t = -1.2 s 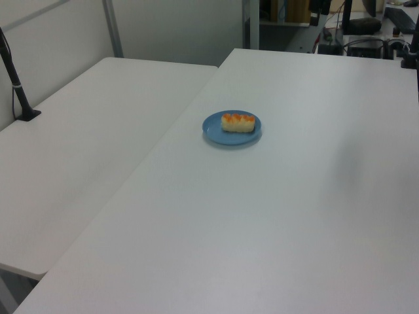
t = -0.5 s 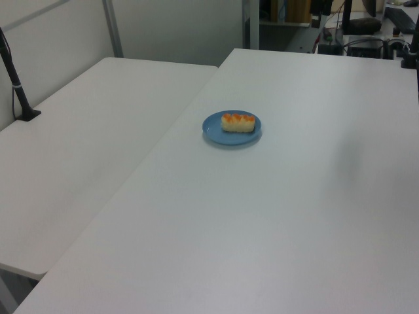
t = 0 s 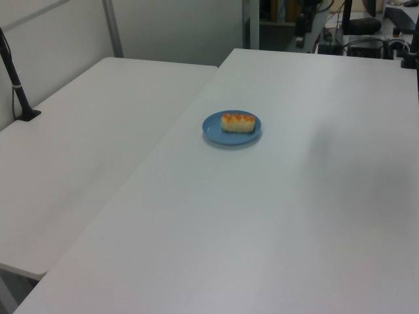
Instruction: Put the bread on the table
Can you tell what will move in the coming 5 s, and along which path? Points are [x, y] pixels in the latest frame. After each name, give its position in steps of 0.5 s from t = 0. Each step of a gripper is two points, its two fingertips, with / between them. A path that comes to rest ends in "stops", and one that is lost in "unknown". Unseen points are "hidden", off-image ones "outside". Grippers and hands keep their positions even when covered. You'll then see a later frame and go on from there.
small bread loaf: [238, 123] [238, 123] [238, 123] [238, 123] [238, 117] [251, 95] [269, 81] [280, 85] [283, 90] stops
gripper: [307, 33]/[299, 47] [273, 73]/[262, 87] [253, 103]/[239, 116] [248, 114]/[235, 128] [242, 119]/[237, 124] [254, 87]/[250, 92] [270, 78]/[267, 83] [286, 84]/[283, 88] [288, 84]/[282, 94] [292, 69]/[281, 83] [330, 24]/[314, 34]

